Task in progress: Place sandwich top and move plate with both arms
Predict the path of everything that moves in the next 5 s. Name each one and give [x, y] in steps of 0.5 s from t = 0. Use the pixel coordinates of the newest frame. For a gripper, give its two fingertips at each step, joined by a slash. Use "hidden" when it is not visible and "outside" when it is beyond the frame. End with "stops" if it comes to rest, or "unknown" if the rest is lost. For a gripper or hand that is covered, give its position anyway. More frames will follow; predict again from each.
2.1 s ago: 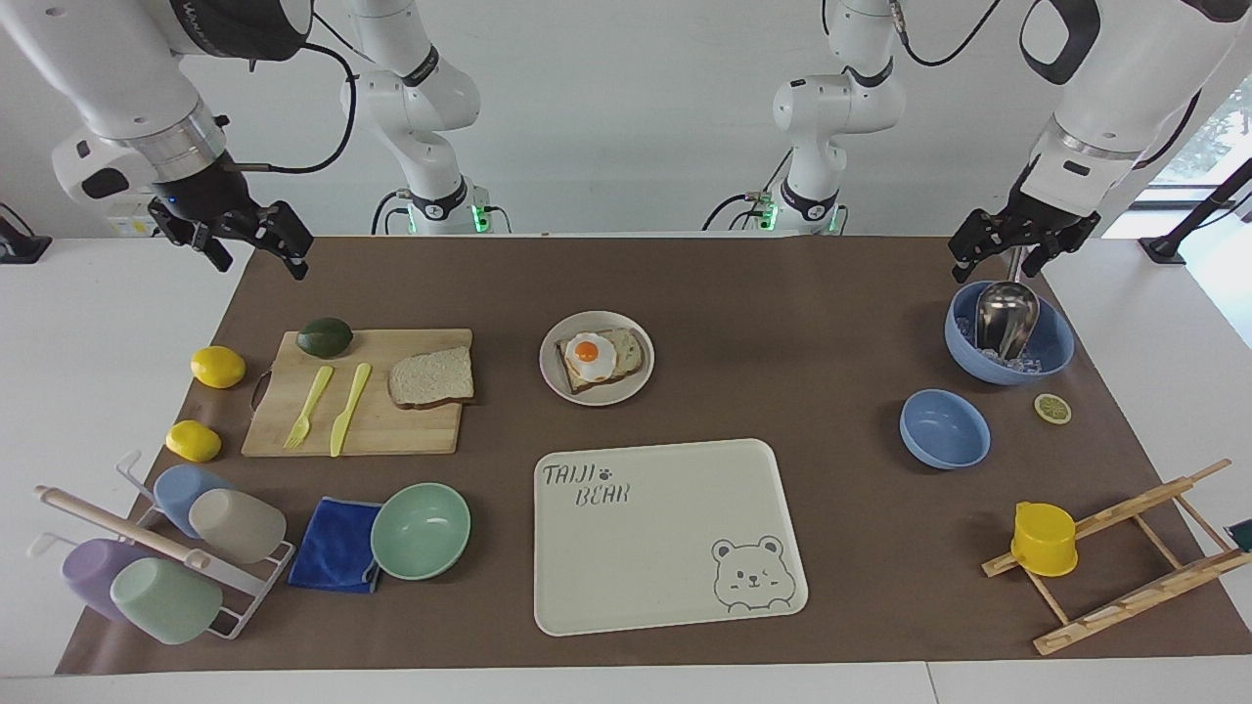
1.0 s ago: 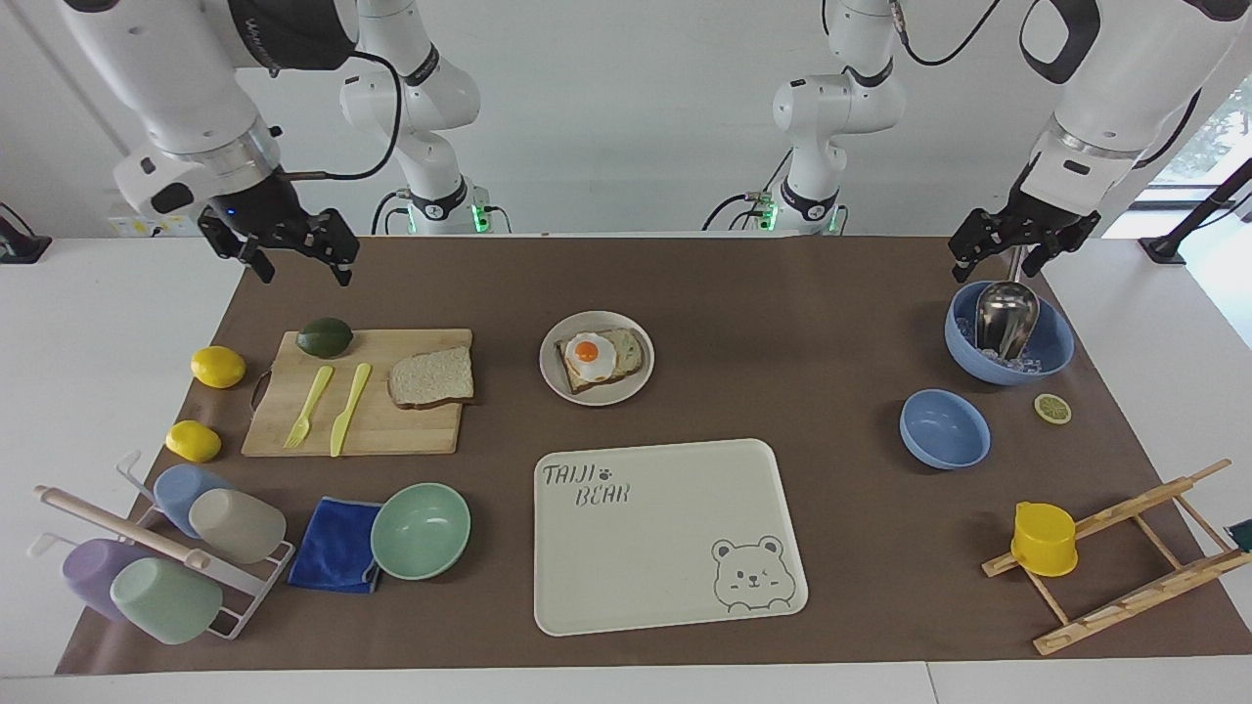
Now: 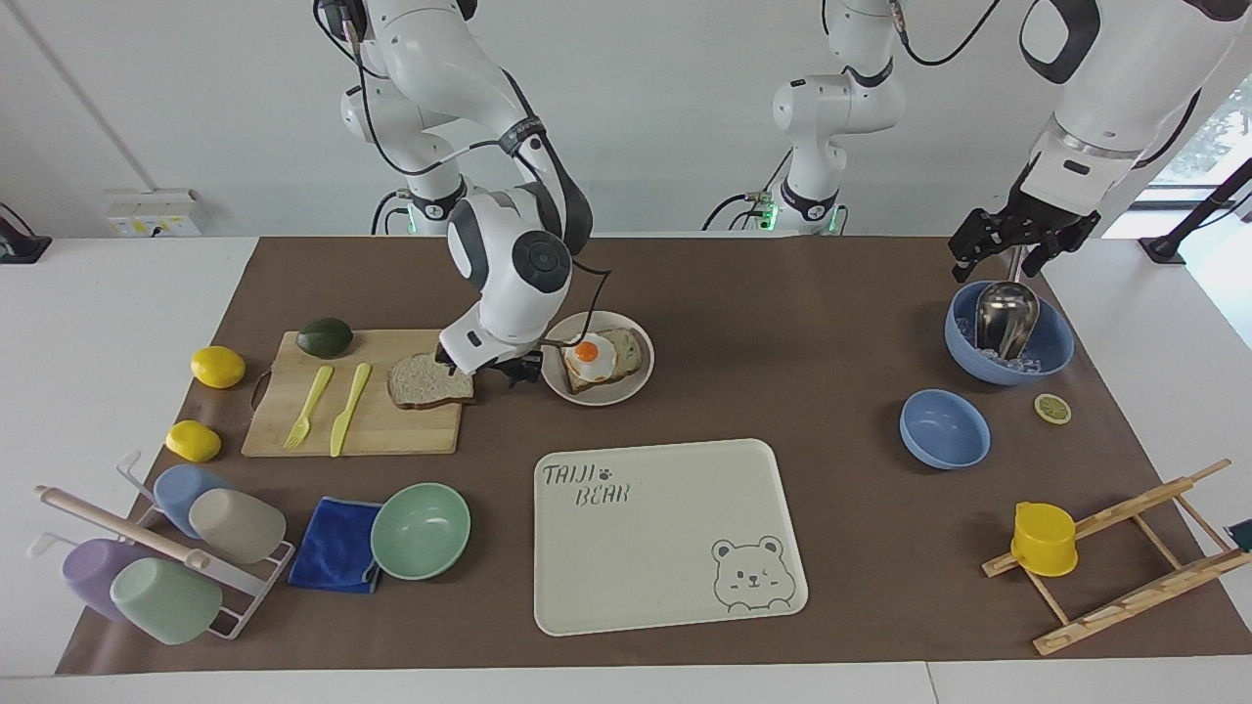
plain bread slice: [430, 377] [430, 377] [430, 377] [430, 377] [430, 377] [430, 378] [432, 379] [478, 368] [566, 351] [580, 359] [587, 355]
robot's right gripper: [453, 371]/[507, 383] [441, 377]/[493, 388] [440, 371]/[490, 381] [428, 374]/[478, 382] [445, 375]/[478, 380] [447, 377]/[470, 380] [454, 378]/[459, 378] [489, 352]/[494, 352] [590, 336]/[595, 336] [603, 350]/[607, 350] [618, 344]/[623, 345]

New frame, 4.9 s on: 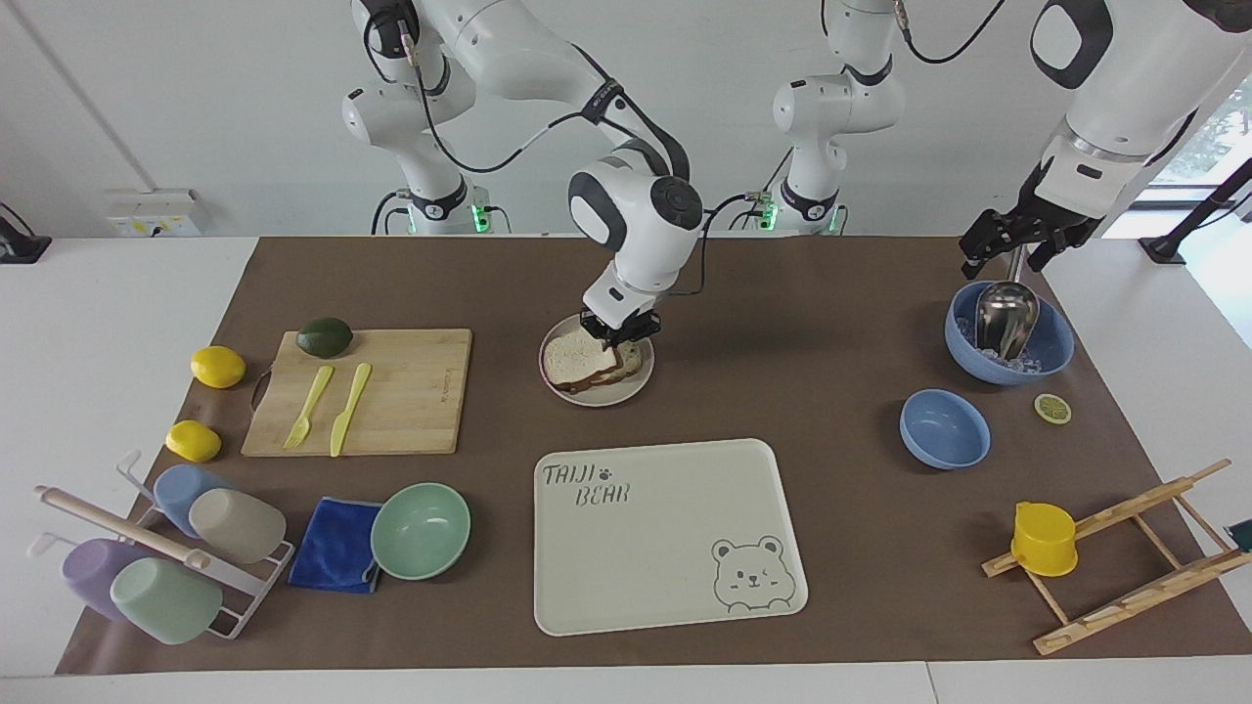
robot's left gripper: [972, 275]/[1034, 267] [954, 286]/[1014, 279] [948, 285]/[1007, 279] [894, 304]/[949, 302] [776, 344]/[829, 343] [691, 370]/[741, 373] [655, 368]/[703, 373] [658, 370]/[691, 374] [655, 371]/[679, 373] stops
robot's right gripper: [611, 345]/[615, 345] [623, 349]/[634, 350] [601, 350]/[653, 356] [450, 331]/[512, 339] [299, 257]/[364, 265] [279, 245]/[345, 252] [273, 250]/[338, 257] [257, 252]/[323, 255] [248, 252]/[314, 254] stops

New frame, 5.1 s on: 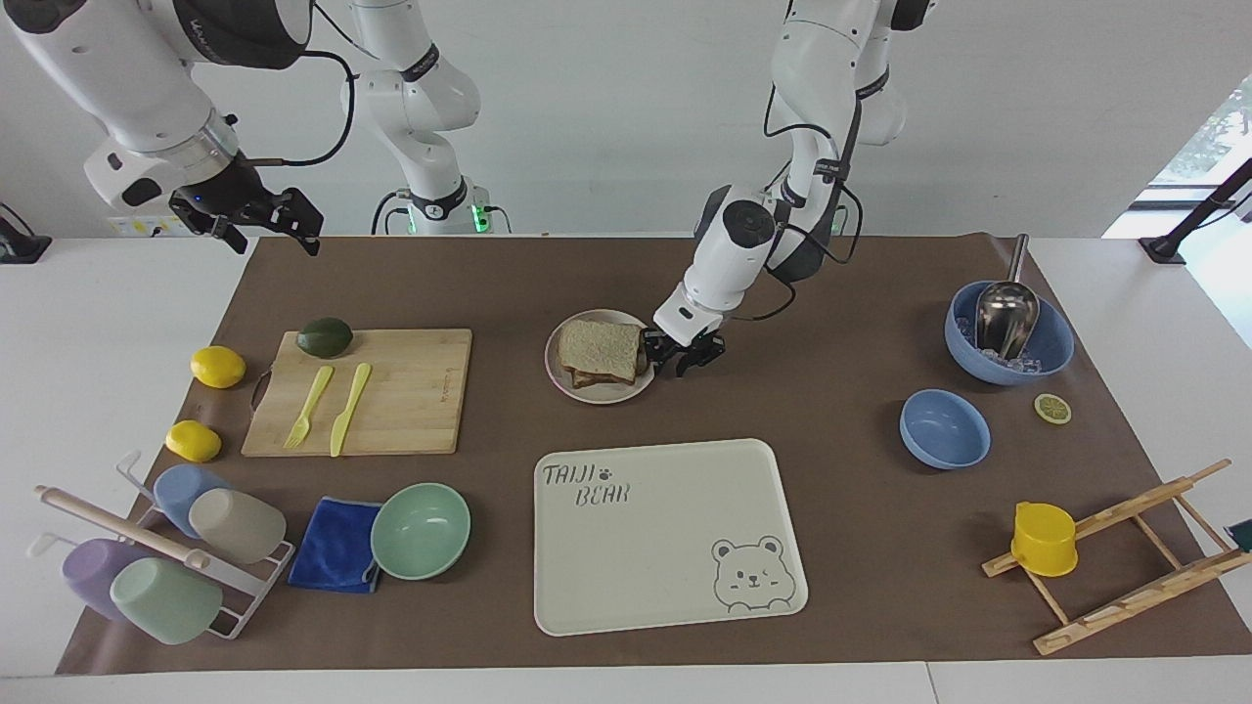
plain bread slice: [599, 348] [599, 348] [599, 348] [599, 348] [597, 348] [593, 355] [609, 368] [643, 390] [666, 455] [683, 516] [677, 532]
round white plate: [601, 356] [601, 356] [601, 356] [601, 356] [601, 356] [597, 360] [613, 371] [644, 390] [663, 454] [677, 513] [673, 530]
bread slice with egg topping: [604, 358] [604, 358] [604, 358] [604, 358] [603, 358] [599, 363] [615, 374] [646, 394] [665, 458] [679, 514] [675, 530]
robot's left gripper: [653, 372]/[674, 374] [652, 372]/[674, 374] [646, 369]/[669, 371] [639, 362]/[660, 365] [641, 362]/[654, 363] [646, 362]/[648, 363] [658, 366]/[660, 366] [701, 373]/[702, 373] [728, 430]/[730, 430] [742, 498]/[743, 498] [727, 504]/[729, 504]

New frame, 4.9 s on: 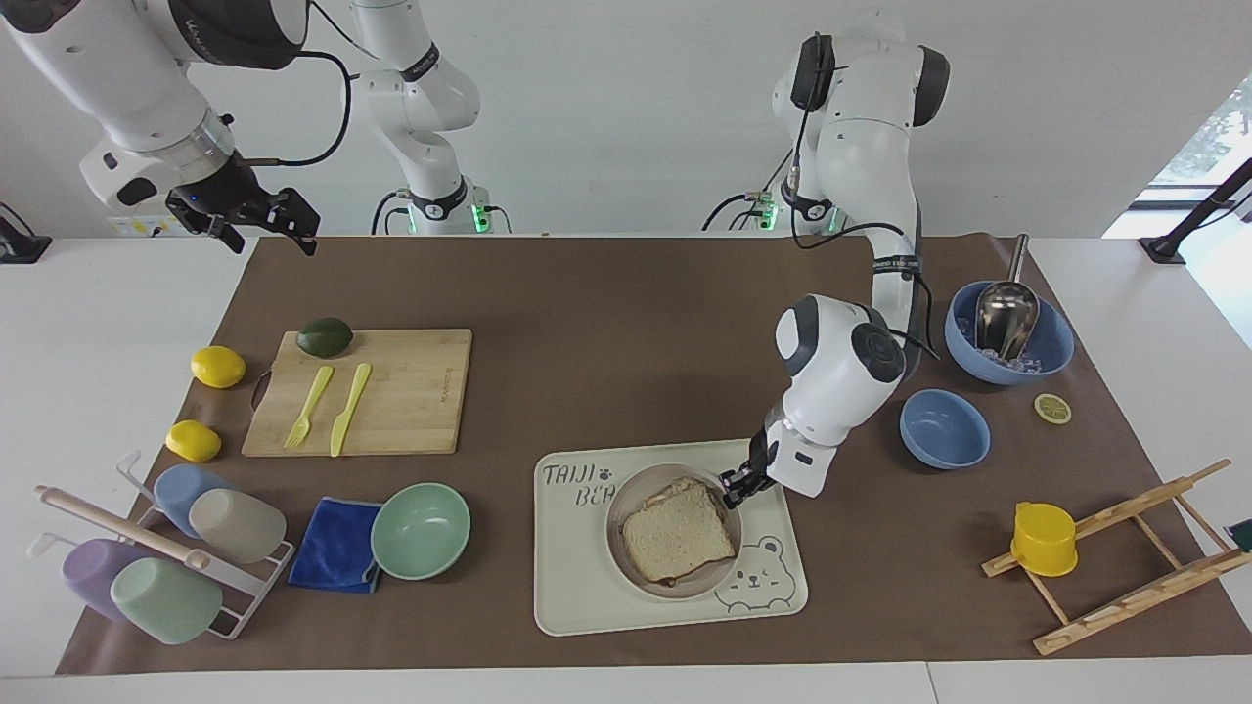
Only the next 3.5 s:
robot's left gripper: [728, 505]/[730, 504] [722, 505]/[735, 501] [744, 499]/[788, 484] [850, 468]/[894, 447] [914, 384]/[966, 369] [965, 266]/[1025, 259] [932, 274]/[995, 272] [944, 270]/[1007, 266]

